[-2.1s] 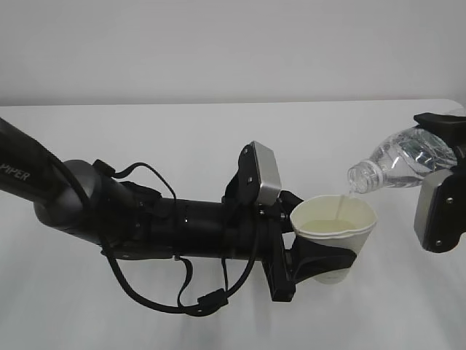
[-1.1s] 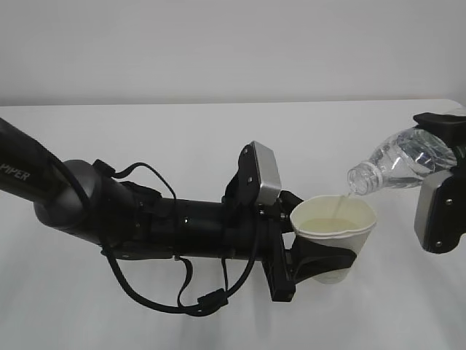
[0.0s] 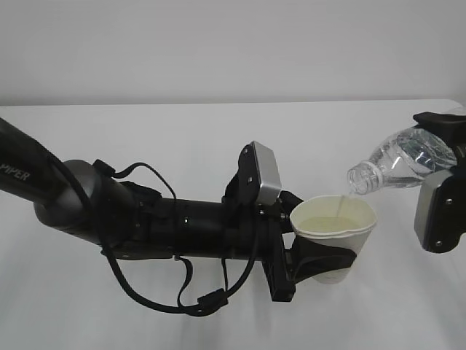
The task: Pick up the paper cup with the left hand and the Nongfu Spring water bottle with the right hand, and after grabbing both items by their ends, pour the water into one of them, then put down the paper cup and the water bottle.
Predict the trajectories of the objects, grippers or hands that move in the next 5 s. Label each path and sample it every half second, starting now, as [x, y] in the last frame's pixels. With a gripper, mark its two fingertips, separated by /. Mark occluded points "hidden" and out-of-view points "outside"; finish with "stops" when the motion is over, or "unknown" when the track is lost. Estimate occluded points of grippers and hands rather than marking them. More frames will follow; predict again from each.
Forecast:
white paper cup: [333, 237] [333, 238] [333, 239] [333, 239] [333, 239] [333, 239] [333, 239] [333, 239] [333, 238] [330, 231] [327, 222]
clear water bottle with green label: [417, 153] [417, 153] [417, 153] [417, 153] [417, 153] [417, 153] [417, 153] [417, 150] [416, 145] [418, 135] [429, 116]
robot's left gripper: [334, 221]/[347, 248] [335, 222]/[347, 249] [335, 223]/[347, 250] [335, 223]/[347, 250] [335, 223]/[347, 250] [335, 223]/[347, 250] [335, 223]/[347, 250] [335, 223]/[347, 250] [335, 223]/[347, 250] [331, 216]/[345, 241] [327, 207]/[342, 230]
robot's right gripper: [415, 146]/[420, 117] [415, 146]/[420, 117] [415, 146]/[420, 117] [415, 146]/[420, 117] [415, 146]/[420, 117] [415, 146]/[420, 117] [415, 146]/[420, 117] [415, 146]/[421, 115] [413, 143]/[423, 112] [410, 142]/[427, 111] [407, 133]/[432, 105]

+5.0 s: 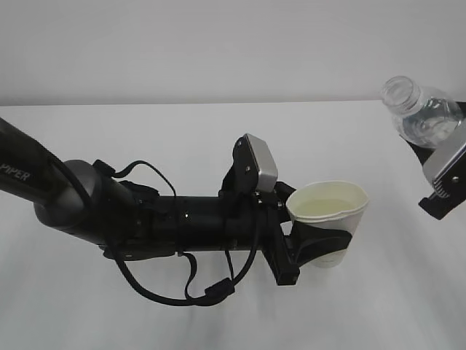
white paper cup: [327, 222] [326, 221] [326, 221] [325, 220] [325, 220] [324, 217] [322, 214] [320, 215] stops
clear water bottle with green label: [428, 117] [438, 104] [445, 97] [446, 117] [445, 143] [425, 146] [403, 144] [388, 144] [382, 142] stops
robot's left gripper: [327, 207]/[343, 230] [326, 206]/[341, 229] [325, 206]/[341, 229] [325, 205]/[340, 228] [324, 205]/[340, 227] [324, 205]/[339, 227] [321, 200]/[338, 221] [319, 201]/[335, 223] stops
robot's right gripper: [407, 134]/[431, 105] [405, 124]/[435, 102] [406, 112]/[438, 98] [417, 113]/[448, 106] [412, 146]/[440, 142] [392, 156]/[419, 154] [372, 153]/[396, 151] [361, 151]/[383, 150] [357, 148]/[379, 147] [349, 151]/[386, 148] [350, 147]/[387, 144]

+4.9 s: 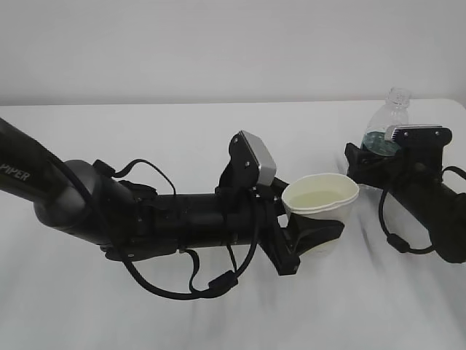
white paper cup: [320, 214] [317, 208] [317, 208] [317, 208] [297, 195] [239, 190] [171, 180] [134, 176] [102, 162] [92, 155] [90, 152]
robot's left gripper: [318, 200]/[335, 221] [316, 195]/[333, 214] [315, 195]/[333, 214] [315, 195]/[333, 214] [296, 182]/[313, 199] [246, 185]/[262, 198] [167, 172]/[183, 181] [137, 162]/[154, 169] [101, 160]/[123, 165] [81, 153]/[104, 155] [84, 146]/[107, 148]
robot's right gripper: [349, 150]/[386, 148] [352, 151]/[389, 148] [359, 152]/[397, 148] [366, 178]/[405, 172] [381, 198]/[423, 191] [384, 199]/[425, 192] [380, 195]/[419, 187] [373, 192]/[411, 182] stops

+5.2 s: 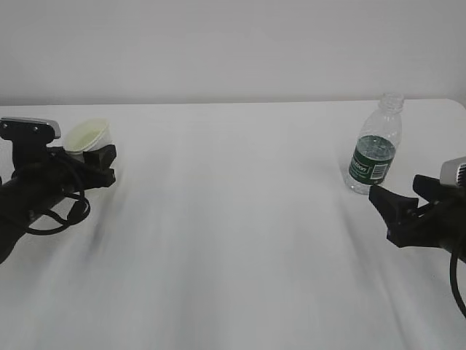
white paper cup: [90, 150] [98, 156] [104, 161] [105, 163] [109, 163] [112, 164] stops
robot's left gripper: [87, 148]/[110, 150] [97, 156]/[118, 157] [100, 158]/[121, 159] [94, 158]/[125, 159] [104, 159]/[135, 163] [101, 164]/[132, 168] [93, 177]/[125, 181] [83, 169]/[115, 173] [78, 149]/[111, 153] [75, 133]/[109, 137] [60, 98]/[96, 103]
robot's right gripper: [373, 192]/[411, 182] [373, 193]/[411, 183] [372, 197]/[410, 188] [372, 197]/[410, 188] [372, 197]/[410, 188] [372, 197]/[410, 188] [372, 197]/[410, 188] [365, 199]/[401, 190] [385, 150]/[426, 141] [391, 150]/[432, 142] [401, 135]/[444, 128]

